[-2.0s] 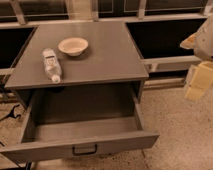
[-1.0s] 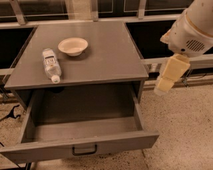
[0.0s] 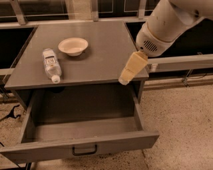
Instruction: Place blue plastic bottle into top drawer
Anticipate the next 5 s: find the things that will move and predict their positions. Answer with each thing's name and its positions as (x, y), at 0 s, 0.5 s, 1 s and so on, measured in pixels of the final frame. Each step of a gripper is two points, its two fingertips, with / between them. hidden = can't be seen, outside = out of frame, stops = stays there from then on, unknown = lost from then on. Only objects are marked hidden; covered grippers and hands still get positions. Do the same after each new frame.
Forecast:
robot gripper: (122, 83)/(139, 38) (116, 82)/(132, 37) (98, 79)/(115, 36) (69, 76)/(87, 36) (52, 77)/(68, 38) (49, 78)/(66, 39) (45, 78)/(61, 40) (36, 80)/(58, 43) (30, 82)/(59, 47) (31, 85)/(61, 51) (33, 87)/(64, 55)

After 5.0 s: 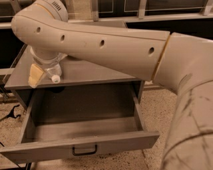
robot gripper: (33, 87)/(64, 55) (37, 89)/(65, 58) (40, 89)/(67, 59) (43, 85)/(68, 56) (48, 80)/(70, 52) (51, 78)/(72, 51) (55, 77)/(74, 51) (56, 76)/(74, 49) (59, 71)/(75, 43) (62, 66)/(75, 37) (62, 65)/(74, 36)

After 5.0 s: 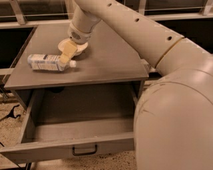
robot gripper: (62, 65)/(74, 36) (62, 67)/(74, 38) (63, 71)/(76, 42) (62, 71)/(75, 43) (63, 72)/(76, 44) (64, 68)/(72, 49) (63, 65)/(70, 52) (61, 63)/(68, 49) (58, 64)/(65, 50) (55, 66)/(62, 52) (52, 69)/(60, 54)

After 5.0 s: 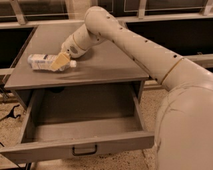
clear plastic bottle with blue label: (51, 62) (51, 63) (51, 63) (51, 63) (51, 63) (48, 60) (47, 57) (50, 61) (56, 64) (59, 73) (61, 82)
robot gripper: (52, 69)/(60, 54) (51, 69)/(59, 55) (51, 70)/(58, 56) (51, 70)/(57, 57) (51, 70)/(57, 57) (49, 67)/(55, 53) (48, 66)/(55, 50) (53, 70)/(59, 52) (59, 74)/(64, 55) (62, 84)/(67, 63) (65, 93)/(69, 72)

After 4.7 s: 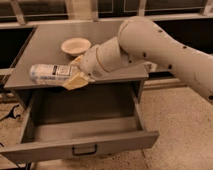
clear plastic bottle with blue label: (60, 75) (62, 85) (64, 95) (67, 104) (68, 107) (67, 108) (68, 108) (68, 110) (70, 116) (71, 120) (71, 122)
robot gripper: (64, 87)/(69, 65) (65, 97)/(70, 76) (67, 107)/(71, 86) (69, 115)/(73, 95) (70, 118)/(74, 99) (70, 118)/(73, 99) (70, 118)/(73, 100) (70, 120)/(73, 102) (72, 124)/(75, 107) (72, 128)/(76, 111) (73, 130)/(76, 114)

